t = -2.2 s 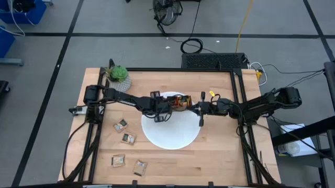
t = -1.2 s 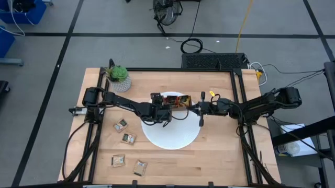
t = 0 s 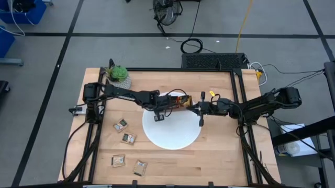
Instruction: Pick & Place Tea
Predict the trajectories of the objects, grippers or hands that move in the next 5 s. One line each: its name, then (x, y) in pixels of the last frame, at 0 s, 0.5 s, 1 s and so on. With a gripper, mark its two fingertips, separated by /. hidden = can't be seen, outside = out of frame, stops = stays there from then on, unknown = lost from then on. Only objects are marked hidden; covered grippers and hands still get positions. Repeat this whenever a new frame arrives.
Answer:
robot's left gripper: (161, 107)/(161, 107) (160, 103)/(160, 103) (161, 102)/(161, 103) (160, 108)/(160, 108) (161, 106)/(161, 106) (160, 104)/(160, 104) (160, 102)/(160, 102) (160, 100)/(160, 100) (157, 96)/(158, 97) (132, 112)/(136, 119) (112, 122)/(117, 129)

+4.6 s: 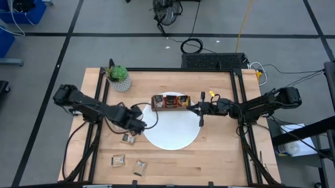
tea packet: (121, 125) hidden hidden hidden hidden (155, 101) stops
robot's left gripper: (129, 114)/(134, 122) (110, 121)/(115, 129) (112, 126)/(117, 132) (120, 125)/(122, 128) (146, 107)/(146, 107) (161, 103)/(161, 103) (160, 103)/(161, 104) (160, 101)/(164, 106) (159, 99)/(162, 104) (158, 105)/(160, 110) (159, 112)/(159, 112)

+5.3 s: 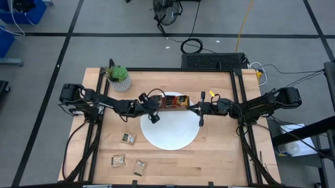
robot's left gripper: (159, 106)/(159, 106) (159, 106)/(159, 106) (156, 98)/(156, 98) (161, 107)/(161, 107) (159, 105)/(159, 105) (158, 107)/(158, 107) (159, 107)/(159, 107) (157, 103)/(157, 103) (157, 101)/(157, 101) (157, 112)/(157, 113) (162, 110)/(162, 111)

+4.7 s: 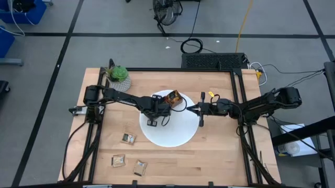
robot's left gripper: (157, 111)/(157, 111) (165, 110)/(165, 111) (164, 101)/(164, 102) (158, 90)/(158, 91) (157, 93)/(157, 93) (157, 92)/(158, 93) (157, 92)/(158, 93) (157, 93)/(157, 94) stops
robot's right gripper: (186, 108)/(186, 108) (186, 108)/(186, 108) (192, 90)/(192, 90) (177, 84)/(177, 84) (172, 89)/(172, 89) (177, 83)/(177, 83) (176, 92)/(176, 92) (185, 101)/(185, 101) (183, 88)/(183, 88) (172, 92)/(172, 92) (179, 98)/(179, 98)

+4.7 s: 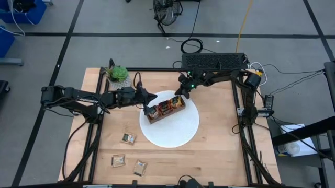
tea packet: (128, 138) (128, 138) (128, 138) (128, 138) (128, 138) (128, 138) hidden hidden (127, 137) (140, 124) (154, 120)
robot's left gripper: (158, 96)/(158, 96) (158, 96)/(158, 96) (154, 101)/(154, 102) (143, 121)/(145, 128) (132, 135)/(137, 140) (129, 140)/(134, 143) (129, 141)/(134, 144) (127, 142)/(131, 144) (131, 143)/(131, 143) (134, 131)/(134, 131) (148, 121)/(148, 121)
robot's right gripper: (174, 94)/(174, 94) (184, 102)/(184, 102) (185, 97)/(185, 97) (189, 95)/(189, 95) (195, 95)/(195, 95) (196, 99)/(196, 99) stops

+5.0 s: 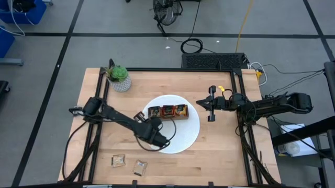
tea packet: (154, 120) (155, 113) (157, 107) (157, 107) (156, 109) (155, 110) stops
robot's left gripper: (148, 121)/(148, 121) (152, 116)/(152, 116) (151, 111)/(151, 112) (149, 110)/(152, 113) (146, 106)/(149, 110) (160, 118)/(161, 122) (160, 121)/(160, 122) (158, 118)/(158, 118) (156, 114)/(156, 114) (157, 116)/(157, 116) (154, 114)/(154, 115)

